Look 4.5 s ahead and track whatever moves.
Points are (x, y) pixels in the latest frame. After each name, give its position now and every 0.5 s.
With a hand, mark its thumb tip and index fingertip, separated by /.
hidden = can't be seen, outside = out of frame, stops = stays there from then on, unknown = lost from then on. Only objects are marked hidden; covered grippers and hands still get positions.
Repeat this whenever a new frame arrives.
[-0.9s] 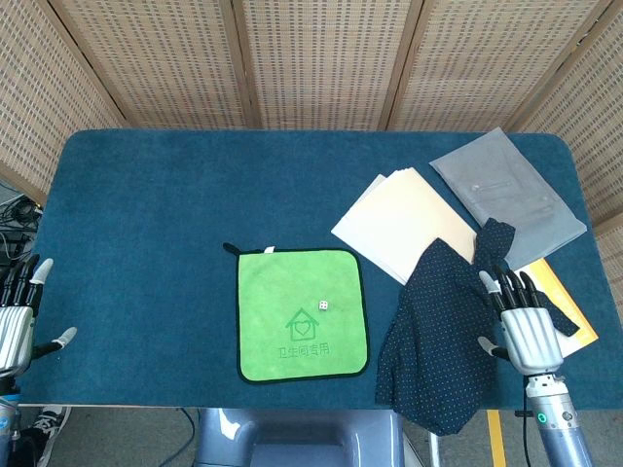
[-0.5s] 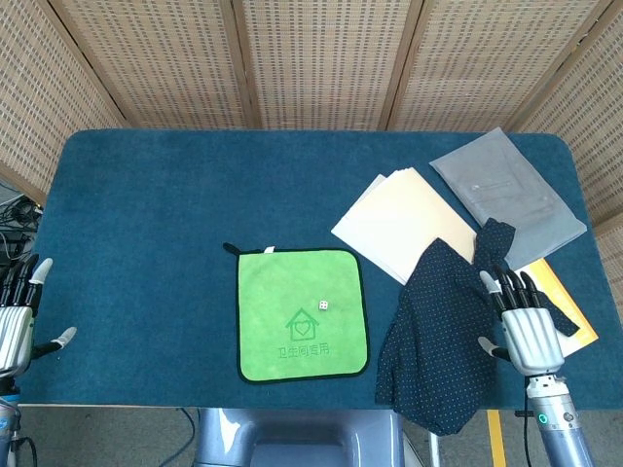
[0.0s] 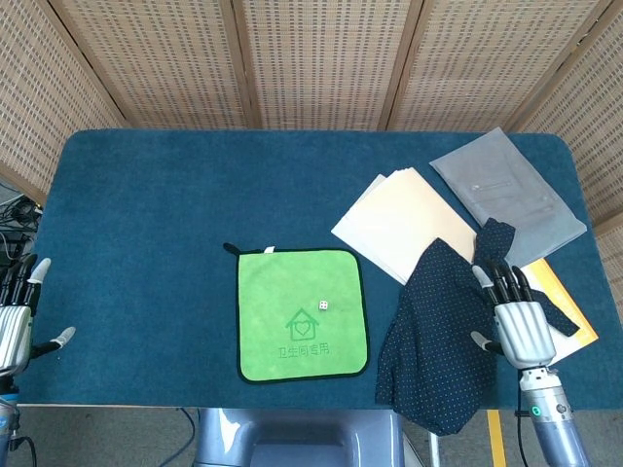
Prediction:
small white die: (323, 305) (323, 305) (323, 305) (323, 305) (323, 305) (323, 304) (322, 304) (325, 289) (338, 270) (319, 287)
right robot hand: (473, 334)/(474, 268) (402, 312)/(398, 260) (362, 314)/(360, 285) (337, 317)/(336, 289) (324, 317)/(323, 296) (322, 310)/(322, 299) (322, 308)/(322, 299) (325, 294)/(325, 285) (340, 272)/(341, 243) (391, 294)/(389, 250)

